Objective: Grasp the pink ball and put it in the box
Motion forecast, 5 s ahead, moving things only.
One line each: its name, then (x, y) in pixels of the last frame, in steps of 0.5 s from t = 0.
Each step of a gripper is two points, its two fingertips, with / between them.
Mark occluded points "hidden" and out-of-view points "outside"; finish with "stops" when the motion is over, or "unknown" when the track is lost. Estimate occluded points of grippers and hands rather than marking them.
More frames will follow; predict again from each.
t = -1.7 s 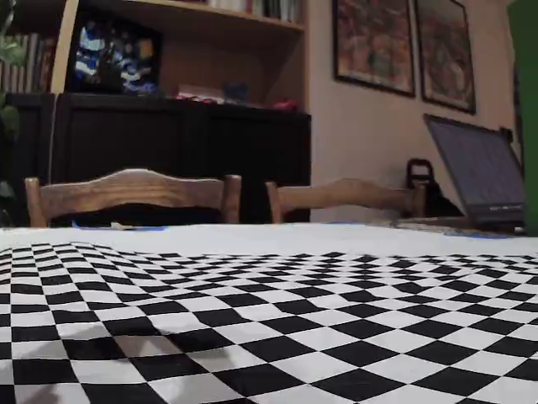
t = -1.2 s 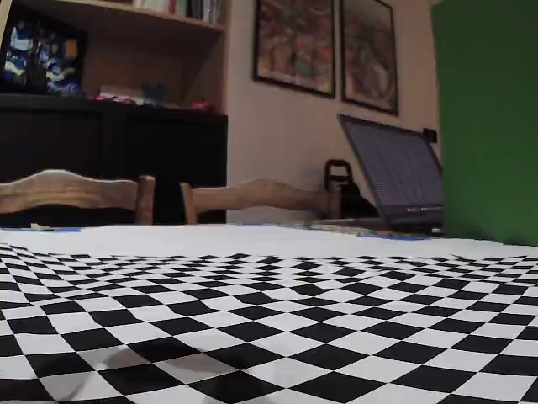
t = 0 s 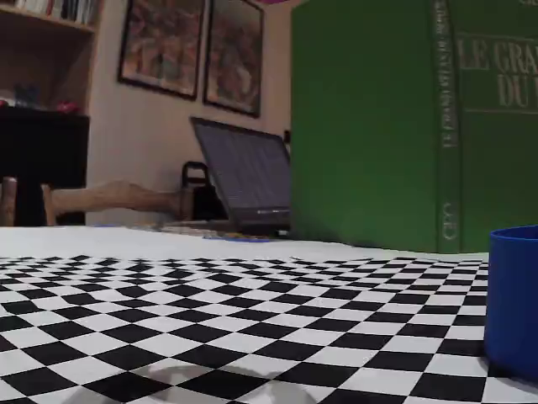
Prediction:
pink faceted ball: (272, 0) hidden hidden hidden hidden (275, 4) (275, 22) (275, 40) (275, 71) (275, 116) (276, 147)
white robot gripper: outside outside outside outside outside outside outside (218, 58)/(333, 61) (216, 86)/(334, 87) (215, 130)/(336, 131) (215, 160)/(337, 162)

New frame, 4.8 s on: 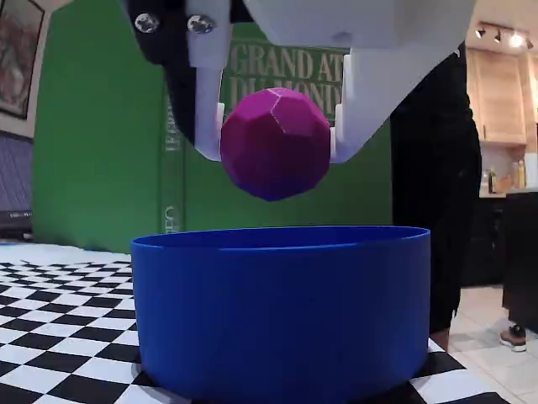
pink faceted ball: (276, 144) (276, 151) (276, 158) (276, 162) hidden hidden hidden hidden hidden hidden hidden
white robot gripper: (214, 157)/(337, 160) (215, 164)/(336, 166) (216, 171)/(336, 173) (201, 171)/(335, 175) (161, 160)/(333, 169) (143, 141)/(330, 154) (214, 86)/(326, 97) (284, 31)/(321, 41) outside outside outside

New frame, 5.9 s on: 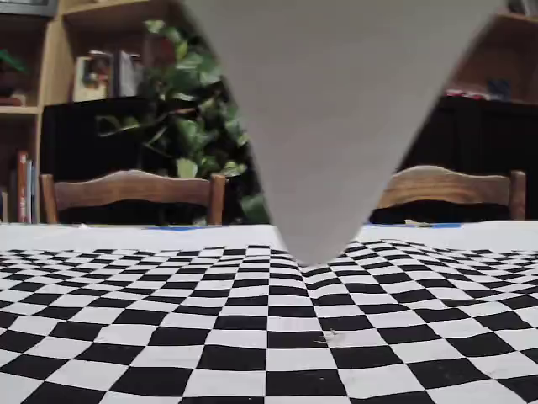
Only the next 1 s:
white robot gripper: (307, 252)/(314, 263) (308, 261)/(315, 272) (309, 269)/(316, 281)

